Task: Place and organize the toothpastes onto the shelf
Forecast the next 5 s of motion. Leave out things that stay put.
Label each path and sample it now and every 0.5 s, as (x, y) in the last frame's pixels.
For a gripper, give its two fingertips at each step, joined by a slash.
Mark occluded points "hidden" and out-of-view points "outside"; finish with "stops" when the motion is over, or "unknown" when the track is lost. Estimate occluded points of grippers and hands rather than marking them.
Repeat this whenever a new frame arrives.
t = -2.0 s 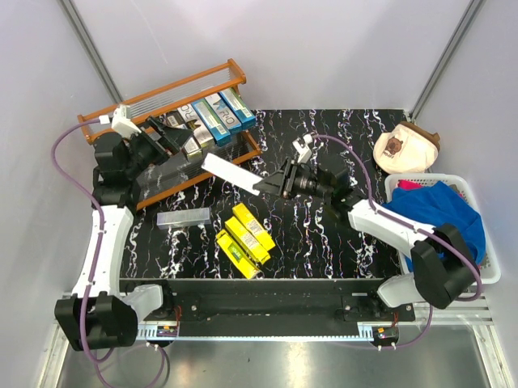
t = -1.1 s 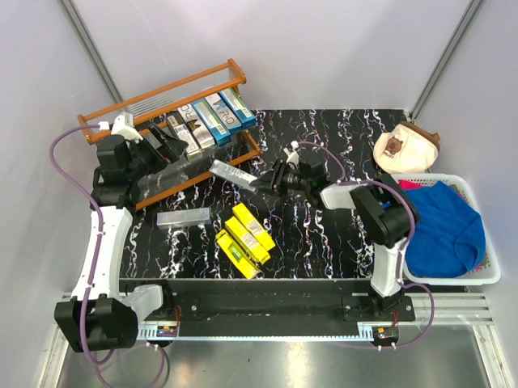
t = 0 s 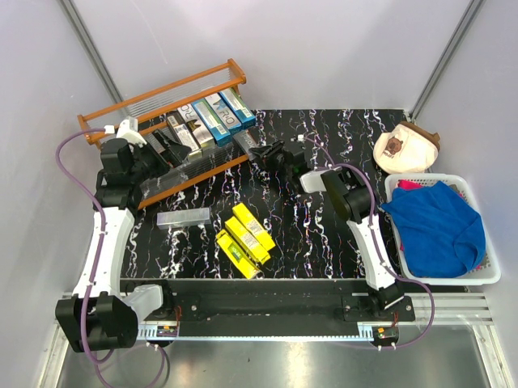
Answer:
silver toothpaste box: (184, 217) (184, 217) (184, 217) (184, 217) (184, 217) (184, 217) (184, 217) (183, 216) (184, 209) (190, 213) (202, 201)
robot's left gripper: (169, 159)/(189, 148) (170, 161)/(190, 150) (172, 162)/(192, 152) (172, 163)/(192, 153) (166, 166)/(184, 153) (151, 167)/(163, 151) (147, 172)/(157, 156) (148, 172)/(158, 156) stops
robot's right gripper: (251, 151)/(254, 157) (248, 148)/(251, 156) (249, 147)/(258, 163) (254, 159)/(269, 172) (226, 193)/(245, 189) (191, 217)/(207, 199) (186, 227)/(200, 207) (185, 225)/(199, 204) (192, 230)/(204, 210) (201, 226)/(207, 219) (216, 224)/(223, 216)

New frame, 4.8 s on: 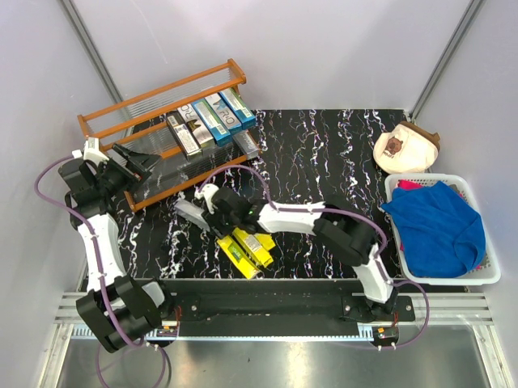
silver toothpaste box: (199, 217) (205, 181) (231, 155) (233, 155) (234, 156) (237, 157) (238, 156) (240, 154) (241, 161) (242, 176) (242, 190)
robot's left gripper: (150, 171)/(159, 156) (172, 164)/(184, 153) (209, 153)/(223, 149) (224, 141)/(234, 140) (231, 138)/(233, 138) (231, 138)/(232, 137) (231, 135)/(230, 134) (231, 134)/(229, 133) (221, 139)/(229, 135) (167, 161)/(191, 147) (161, 167)/(187, 155)
robot's right gripper: (213, 231)/(219, 223) (217, 204)/(225, 197) (247, 177)/(253, 174) (246, 177)/(249, 176) (247, 178)/(249, 177) (253, 181)/(256, 180) (254, 173)/(256, 175) (255, 172)/(257, 173) (258, 173)/(260, 174) (264, 192)/(268, 194) (258, 202)/(263, 204)

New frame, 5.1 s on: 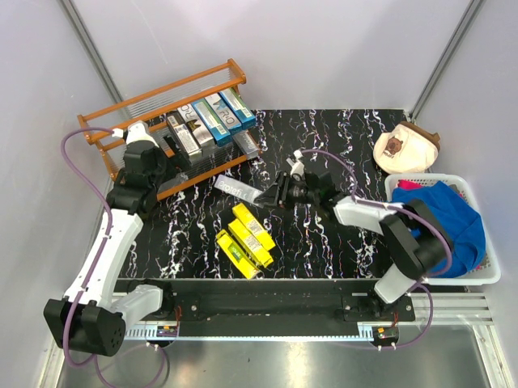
silver toothpaste box: (242, 192) (237, 170) (233, 154) (230, 148) stops
robot's left gripper: (161, 167)/(187, 155) (160, 167)/(187, 156) (160, 167)/(187, 156) (160, 167)/(187, 156) (160, 167)/(187, 156) (161, 167)/(188, 156) (167, 167)/(194, 157) (170, 167)/(196, 158) (173, 167)/(199, 159) stops
robot's right gripper: (256, 201)/(261, 203) (244, 177)/(248, 182) (242, 163)/(245, 168) (242, 159)/(244, 165) (243, 153)/(248, 167) (249, 160)/(257, 175) (260, 172)/(276, 182) (265, 204)/(285, 205) (254, 226)/(271, 221) (252, 231)/(263, 227) (248, 235)/(257, 231)

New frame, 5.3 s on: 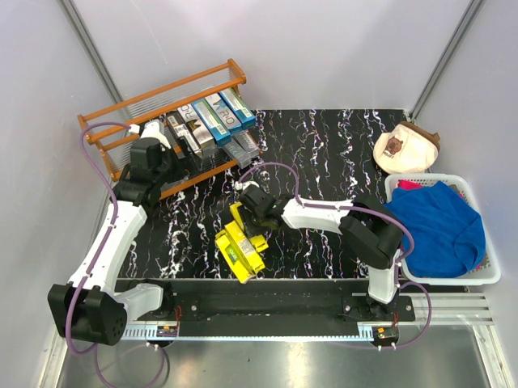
yellow toothpaste box: (248, 226) (256, 212) (252, 198) (250, 193) (242, 190) (225, 174) (215, 157) (215, 152) (217, 154) (220, 161) (225, 178)
robot's left gripper: (175, 168)/(201, 160) (190, 165)/(213, 157) (224, 167)/(242, 161) (241, 170)/(250, 168) (241, 170)/(248, 168) (212, 149)/(217, 146) (194, 133)/(195, 129) (194, 129)/(193, 126) (199, 131)/(196, 127) (200, 138)/(197, 127) (172, 150)/(188, 136)
robot's right gripper: (248, 233)/(256, 229) (255, 217)/(263, 213) (250, 202)/(258, 199) (245, 197)/(254, 193) (235, 194)/(260, 185) (243, 161)/(262, 163) (234, 165)/(243, 172) (231, 164)/(238, 172) (228, 167)/(230, 170) (230, 171)/(231, 173) (241, 193)/(242, 195)

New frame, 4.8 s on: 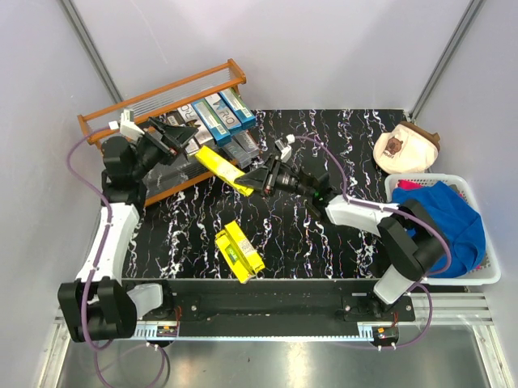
yellow toothpaste box: (224, 171) (227, 190) (221, 186) (221, 168) (220, 154) stops
robot's left gripper: (187, 142)/(196, 128) (163, 160)/(183, 146) (162, 162)/(183, 148) (161, 162)/(182, 149) (161, 163)/(182, 150) (161, 163)/(182, 150) (161, 165)/(183, 152) (165, 165)/(186, 153) (169, 168)/(190, 156) stops
robot's right gripper: (236, 182)/(237, 184) (241, 204)/(244, 206) (230, 193)/(233, 195) (229, 178)/(231, 181) (227, 165)/(229, 168) (229, 160)/(234, 170) (234, 160)/(245, 174) (249, 180)/(267, 188) (244, 226)/(266, 220) (242, 248)/(259, 238) (240, 252)/(250, 247)

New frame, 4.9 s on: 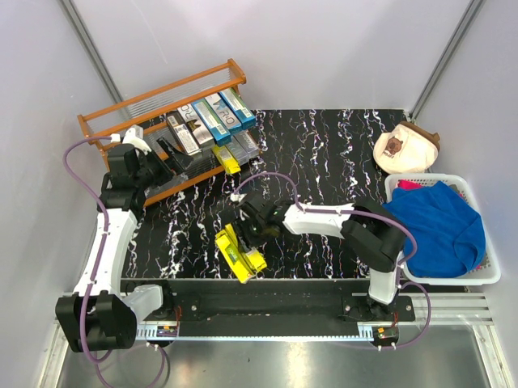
yellow toothpaste box: (246, 247) (250, 243) (247, 209) (244, 193) (241, 190) (220, 172) (207, 157) (207, 154) (207, 154) (219, 155) (227, 176)
robot's left gripper: (171, 170)/(191, 158) (174, 171)/(193, 159) (211, 178)/(229, 170) (234, 179)/(245, 175) (237, 175)/(245, 172) (208, 152)/(212, 147) (194, 135)/(193, 132) (194, 133)/(192, 130) (194, 134)/(192, 131) (194, 143)/(196, 131) (157, 159)/(179, 145)
robot's right gripper: (240, 251)/(251, 245) (246, 246)/(254, 242) (240, 209)/(249, 205) (237, 192)/(246, 189) (227, 187)/(248, 179) (242, 161)/(260, 162) (233, 164)/(243, 170) (220, 172)/(226, 175) (218, 170)/(220, 171) (229, 167)/(232, 169) (238, 190)/(241, 192)

